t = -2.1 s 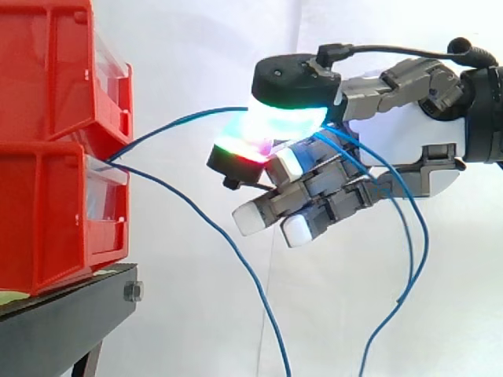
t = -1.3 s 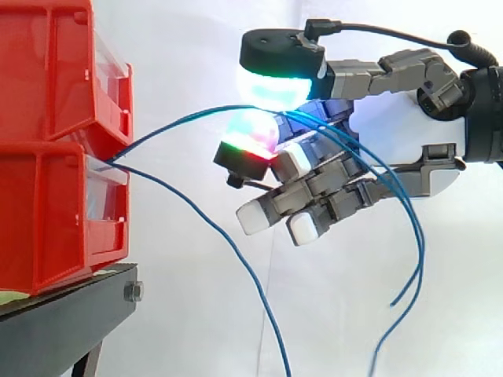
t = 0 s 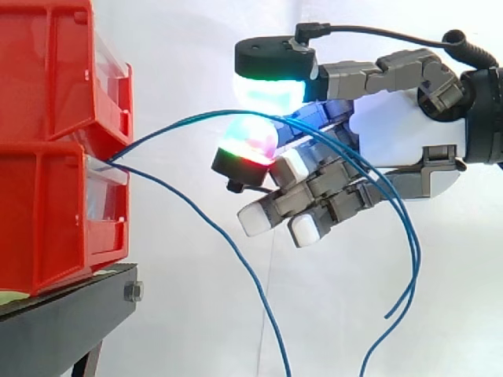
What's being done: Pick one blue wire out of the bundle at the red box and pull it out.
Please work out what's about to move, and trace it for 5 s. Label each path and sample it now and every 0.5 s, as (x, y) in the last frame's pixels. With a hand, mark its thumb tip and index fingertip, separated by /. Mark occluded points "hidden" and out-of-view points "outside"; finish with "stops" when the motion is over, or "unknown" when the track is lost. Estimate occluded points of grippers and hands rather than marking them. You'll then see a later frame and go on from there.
short blue wire: (316, 132) (316, 136) (318, 138) (321, 133) (330, 119) (327, 121) (319, 129) (318, 133) (315, 136) (314, 136) (316, 131)
long blue wire: (351, 152) (348, 159) (343, 166) (337, 175) (305, 196) (224, 234) stops
five-fingered robot hand: (259, 104)/(254, 124) (261, 106)/(254, 125) (263, 108)/(254, 125) (267, 109)/(253, 124) (274, 105)/(249, 123) (261, 87)/(250, 123) (260, 103)/(253, 123) (261, 104)/(256, 122) (262, 107)/(258, 123) (264, 110)/(261, 126) (268, 108)/(264, 123)

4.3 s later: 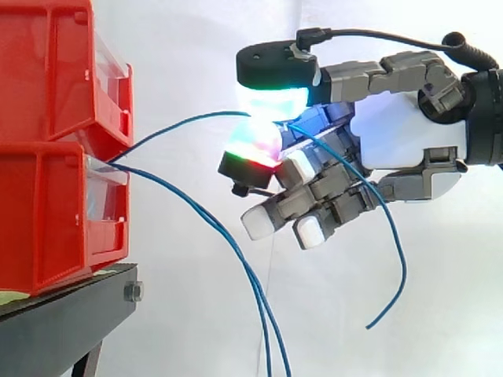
short blue wire: (314, 138) (315, 133) (317, 129) (318, 128) (318, 132) (319, 135) stops
five-fingered robot hand: (263, 111)/(259, 126) (267, 109)/(263, 124) (271, 107)/(267, 122) (277, 109)/(271, 123) (282, 115)/(276, 129) (284, 118)/(277, 132) stops

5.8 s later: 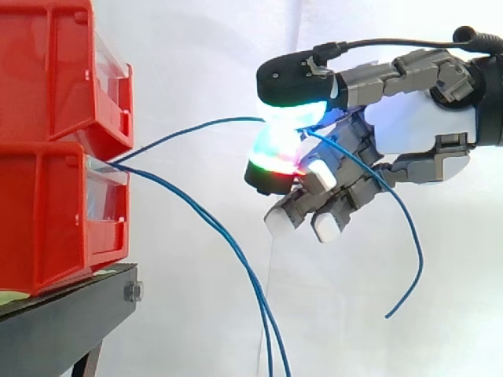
short blue wire: (320, 137) (320, 138) (320, 139) (321, 140) (321, 141) (321, 142) (322, 143) stops
robot's hand: (312, 155) (312, 155) (312, 156) (313, 158) (314, 159) (314, 159) (314, 161) (315, 162) stops

